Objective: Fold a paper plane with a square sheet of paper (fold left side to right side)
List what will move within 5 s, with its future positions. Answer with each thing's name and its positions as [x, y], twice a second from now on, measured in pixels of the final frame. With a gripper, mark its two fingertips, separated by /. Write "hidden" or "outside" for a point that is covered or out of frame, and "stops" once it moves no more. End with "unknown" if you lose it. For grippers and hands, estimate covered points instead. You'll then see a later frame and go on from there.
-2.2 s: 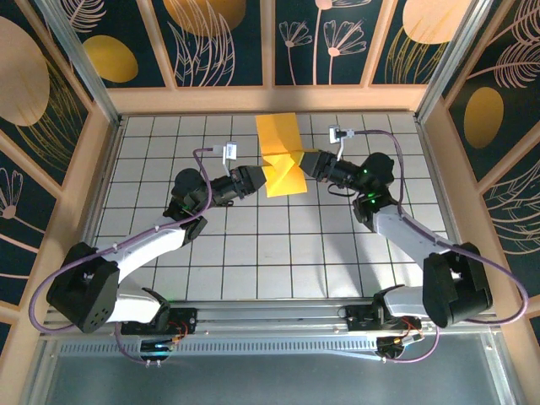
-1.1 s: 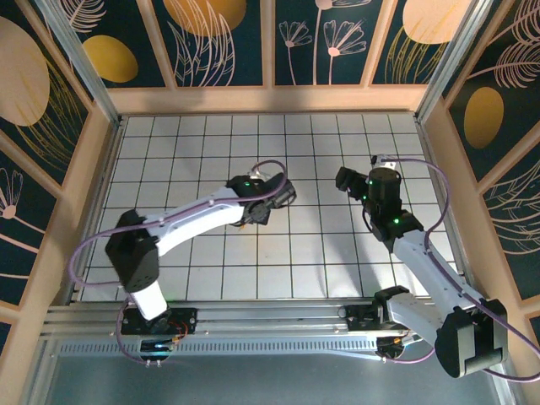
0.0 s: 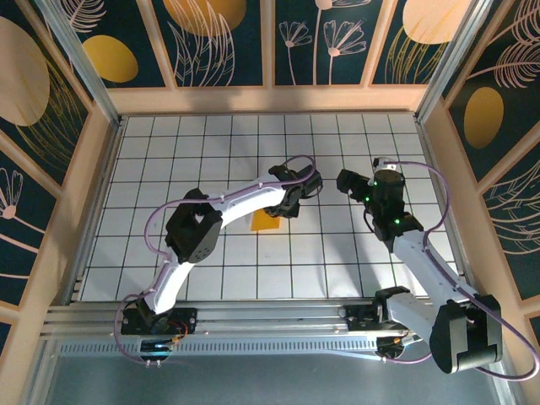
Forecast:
robot's left gripper: [272, 209]/[281, 210] [270, 191]/[282, 189] [227, 189]/[241, 180] [216, 190]/[232, 181] [233, 204]/[243, 199] [241, 210]/[249, 206] [245, 209]/[251, 206] [247, 210]/[253, 207] [249, 204]/[255, 201] [250, 204]/[253, 203] [251, 210]/[251, 210]
robot's right gripper: [345, 173]/[369, 181] [328, 182]/[341, 188] [280, 195]/[283, 196] [278, 203]/[278, 203] [278, 204]/[278, 204] [278, 203]/[278, 203] [278, 203]/[278, 203] [278, 203]/[278, 203] [278, 203]/[278, 203] [278, 203]/[278, 203] [278, 198]/[286, 199]

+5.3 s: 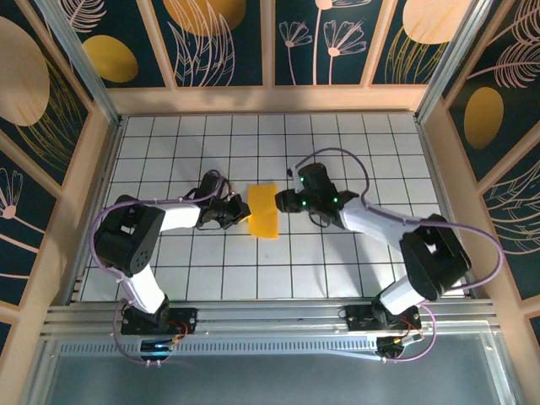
robot's left gripper: [250, 214]/[250, 214] [252, 212]/[252, 212] [254, 213]/[254, 213] [252, 214]/[255, 212] [241, 197]/[245, 194] [265, 200]/[266, 200] [265, 206]/[265, 206] stops
robot's right gripper: [279, 199]/[291, 196] [261, 248]/[272, 233] [253, 234]/[261, 221] [257, 228]/[257, 228] [259, 231]/[259, 231] [259, 235]/[259, 235] [262, 232]/[262, 232] [268, 225]/[268, 225] stops

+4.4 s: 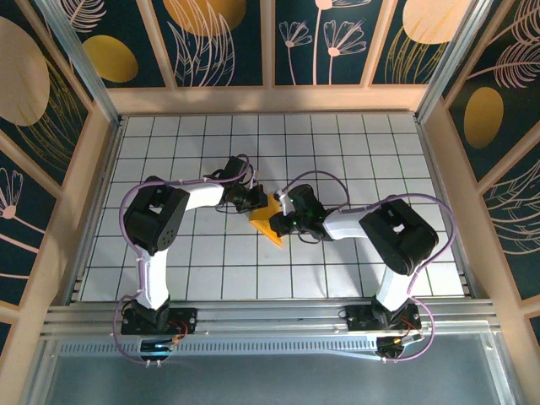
robot's left gripper: [266, 206]/[266, 206] [266, 206]/[266, 206] [266, 206]/[266, 206] [266, 206]/[266, 206] [266, 206]/[266, 206] [266, 206]/[266, 206] [267, 206]/[267, 206] [267, 206]/[267, 206] [266, 204]/[267, 204] [248, 184]/[248, 184] [260, 213]/[260, 213]

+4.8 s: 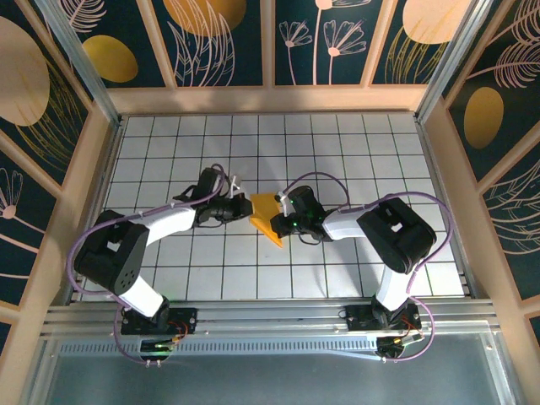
robot's left gripper: [253, 210]/[253, 210] [263, 221]/[263, 221] [261, 223]/[261, 223] stops
robot's right gripper: [272, 224]/[272, 224] [272, 225]/[272, 224] [272, 224]/[272, 224] [272, 224]/[272, 224] [272, 224]/[272, 224] [275, 213]/[280, 212] [274, 224]/[275, 224] [271, 237]/[271, 237] [271, 243]/[271, 243] [271, 243]/[271, 243] [273, 239]/[273, 239]

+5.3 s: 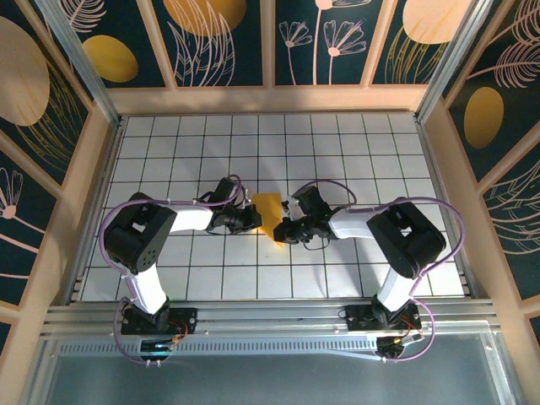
robot's left gripper: [261, 224]/[261, 224] [261, 224]/[261, 224] [261, 224]/[261, 224] [259, 218]/[259, 218] [268, 228]/[268, 228] [267, 229]/[267, 229] [267, 228]/[267, 228] [250, 214]/[250, 214] [247, 212]/[247, 212] [261, 222]/[261, 222] [261, 223]/[261, 223]

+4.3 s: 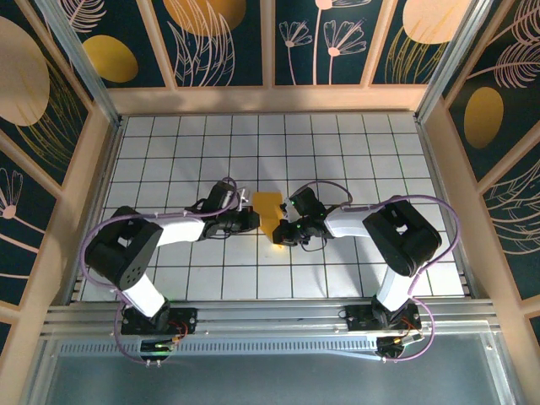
robot's left gripper: [260, 222]/[260, 222] [261, 223]/[261, 223] [260, 223]/[260, 223] [260, 223]/[260, 223] [260, 223]/[260, 223] [260, 223]/[260, 223] [260, 223]/[260, 223] [260, 223]/[260, 223] [260, 223]/[260, 223] [265, 218]/[265, 218] [257, 207]/[262, 205]
robot's right gripper: [274, 242]/[274, 242] [274, 242]/[274, 242] [272, 237]/[273, 237] [267, 232]/[267, 232] [270, 236]/[270, 236] [275, 240]/[275, 240] [278, 244]/[278, 244] [281, 246]/[281, 246] [289, 244]/[289, 244] [295, 213]/[300, 214] [289, 216]/[295, 217]

